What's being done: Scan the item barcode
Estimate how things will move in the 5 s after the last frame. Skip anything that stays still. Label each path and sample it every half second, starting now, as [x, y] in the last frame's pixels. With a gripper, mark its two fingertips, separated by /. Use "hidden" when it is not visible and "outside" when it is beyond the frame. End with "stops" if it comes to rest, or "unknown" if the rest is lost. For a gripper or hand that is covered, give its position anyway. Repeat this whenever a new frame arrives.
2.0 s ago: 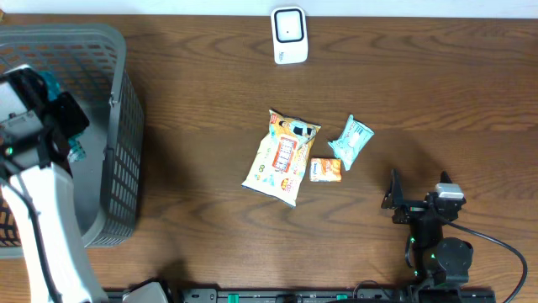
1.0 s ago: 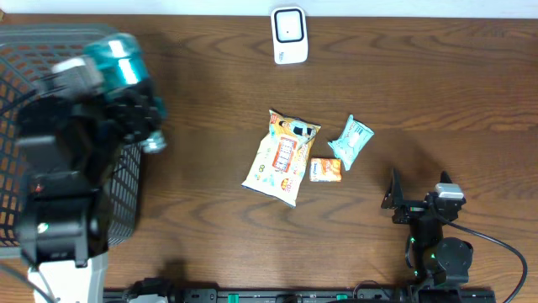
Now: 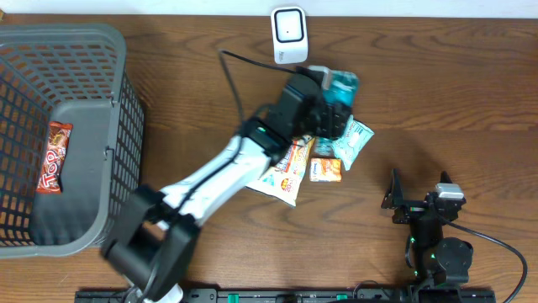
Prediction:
teal mouthwash bottle: [335, 109] [354, 136] [359, 146] [359, 146] [366, 151] [371, 162] [336, 135] [346, 136] [346, 141] [346, 145] [346, 150]
yellow snack bag: [282, 157] [282, 157] [282, 157] [282, 157] [282, 157] [282, 157] [259, 151] stops
small orange packet: [325, 170] [325, 171] [324, 171] [323, 171] [323, 171] hidden hidden hidden hidden hidden [297, 161]
light blue wipes packet: [351, 142] hidden hidden hidden hidden hidden [320, 127] [317, 125] stops
robot's left gripper: [339, 95]/[364, 102] [369, 134]/[391, 143] [361, 134]/[384, 142] [362, 131]/[385, 140] [372, 139]/[393, 152] [373, 147]/[394, 163] [338, 122]/[362, 131] [346, 118]/[373, 131] [344, 118]/[373, 132] [248, 44]/[297, 57] [42, 109]/[80, 77]

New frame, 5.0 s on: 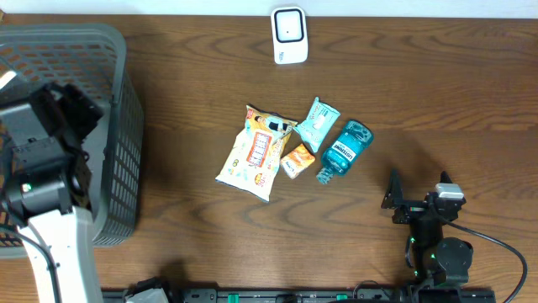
red candy bar: hidden hidden [54, 156] [54, 155] [61, 147] [100, 134] [169, 115] [238, 95] [321, 116] [358, 139] [360, 149]
robot's left gripper: [42, 109]/[80, 77] [37, 148]/[71, 119] [50, 156]/[84, 133] [52, 157]/[80, 137] [68, 147]/[70, 146] [62, 116]/[63, 115] [64, 89]/[66, 88] [221, 97]/[222, 98] [328, 121]/[330, 122] [361, 148]/[362, 148] [366, 158]/[367, 158]

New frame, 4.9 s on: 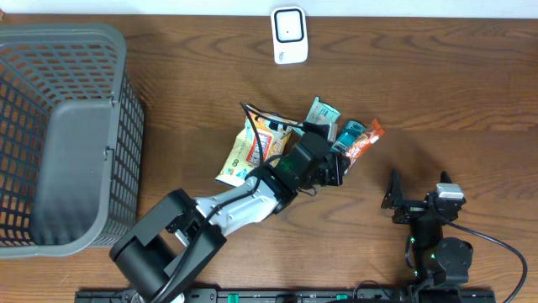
teal mouthwash bottle: [346, 150] [346, 150] [343, 146] [340, 143] stops
red candy bar: [359, 146] [366, 157] [364, 160] [362, 164] [360, 167] stops
robot's left gripper: [363, 156]/[364, 156] [371, 164]/[372, 165] [360, 161]/[361, 161] [352, 152]/[354, 152] [348, 148]/[369, 158] [283, 70]/[323, 84] outside outside outside/[82, 51] outside outside

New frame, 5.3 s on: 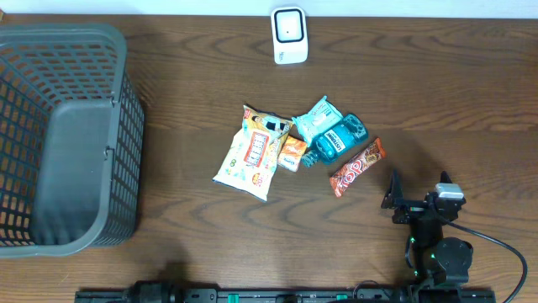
robot's left gripper: outside outside outside outside outside [54, 197]/[130, 213] [123, 174]/[185, 192] [171, 169]/[217, 189] [182, 172]/[223, 192] [184, 171]/[224, 189] [177, 171]/[218, 184]
robot's right gripper: [394, 170]/[438, 172] [371, 177]/[403, 173] [333, 225]/[349, 200] [332, 231]/[345, 205] [342, 206]/[361, 190] [348, 179]/[376, 172] [342, 178]/[368, 176] [342, 173]/[369, 177] [320, 182]/[355, 182] [327, 178]/[368, 176] [324, 177]/[356, 168]

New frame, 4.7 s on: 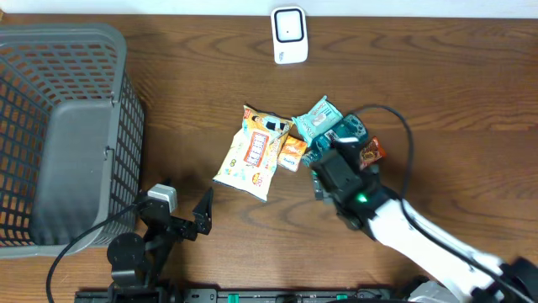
red candy bar: [355, 166] [355, 166] [353, 167] [340, 178] [291, 165] [285, 170] [299, 182] [303, 190] [306, 195] stops
robot's right gripper: [323, 176]/[362, 171] [326, 178]/[358, 168] [332, 179]/[336, 178] [322, 197]/[322, 197] [280, 165]/[280, 165] [277, 165]/[277, 165] [314, 167]/[314, 167] [324, 185]/[341, 187] [314, 181]/[340, 176] [295, 182]/[314, 169] [297, 194]/[312, 184]

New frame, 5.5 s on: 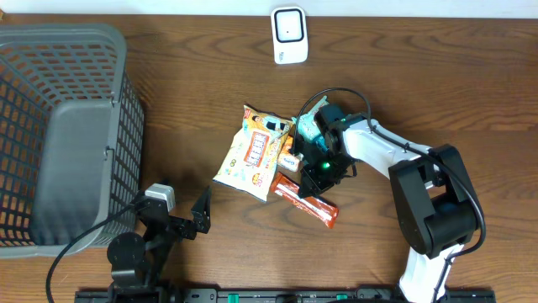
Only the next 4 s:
red candy bar: [304, 200] [297, 184] [301, 162] [321, 164] [331, 172] [332, 178] [316, 150] [296, 114] [281, 85]
robot's right gripper: [301, 196]/[301, 196] [293, 175]/[293, 175] [298, 152]/[298, 152] [319, 155]/[319, 155] [330, 167]/[330, 167] [332, 175]/[332, 175] [342, 143]/[342, 143] [305, 76]/[305, 76] [280, 80]/[280, 80]

